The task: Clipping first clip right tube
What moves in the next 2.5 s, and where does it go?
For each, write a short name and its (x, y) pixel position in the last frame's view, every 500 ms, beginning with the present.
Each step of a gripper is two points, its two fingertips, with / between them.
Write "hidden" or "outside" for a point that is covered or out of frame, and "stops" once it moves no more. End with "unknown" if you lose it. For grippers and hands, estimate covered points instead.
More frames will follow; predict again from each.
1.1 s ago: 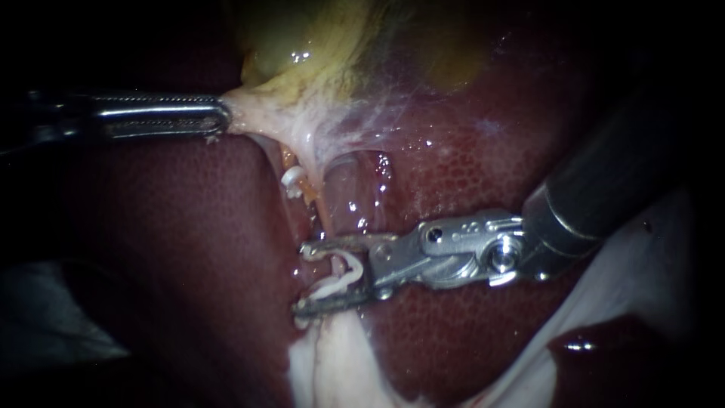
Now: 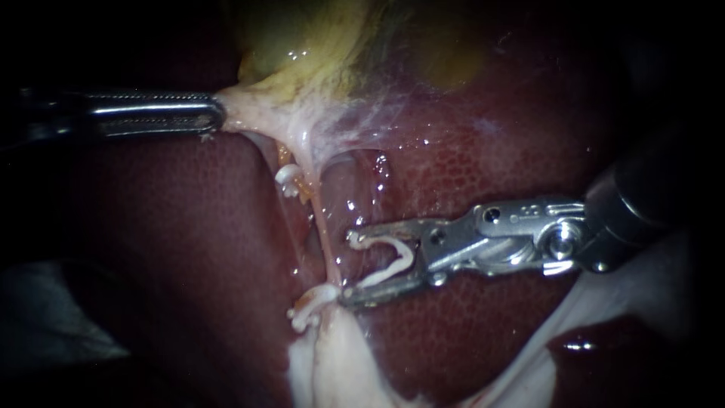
white surgical clip: (379, 261) (355, 267) (330, 273) (322, 285) (313, 297) (307, 307)
right gripper: (349, 237)/(342, 299) (324, 247)/(317, 302) (299, 256)/(291, 305) (288, 272)/(282, 315) (277, 289)/(273, 324) (268, 301)/(266, 332)

